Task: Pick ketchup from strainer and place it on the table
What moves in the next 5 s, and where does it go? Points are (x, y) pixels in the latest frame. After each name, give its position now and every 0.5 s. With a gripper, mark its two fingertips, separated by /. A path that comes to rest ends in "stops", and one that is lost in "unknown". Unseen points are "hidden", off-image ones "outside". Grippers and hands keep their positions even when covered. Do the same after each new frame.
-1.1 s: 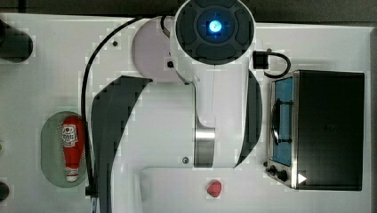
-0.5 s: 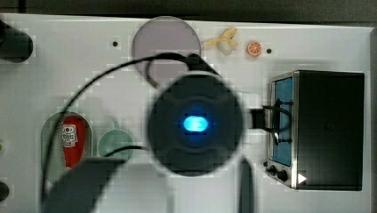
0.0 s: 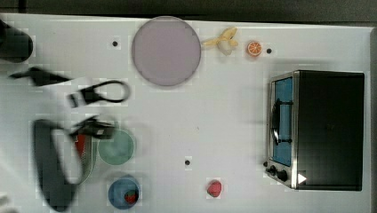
red ketchup bottle: (73, 147) (73, 147) (73, 147) (73, 147) hidden hidden (58, 146) (45, 137) hidden hidden hidden
gripper: (105, 128)/(70, 115) (54, 148)/(19, 147) (66, 131)/(35, 131) (83, 135)/(57, 134) (85, 137)/(62, 135) (82, 139)/(65, 137) (61, 138)/(40, 134) (57, 128)/(33, 124) (131, 95)/(110, 88) (219, 95)/(201, 85) (230, 115)/(215, 105)

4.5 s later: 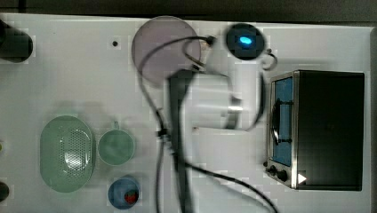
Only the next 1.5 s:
gripper: (216, 94)/(198, 84) (231, 114)/(216, 104) (208, 122)/(189, 111) (207, 123)/(185, 111)

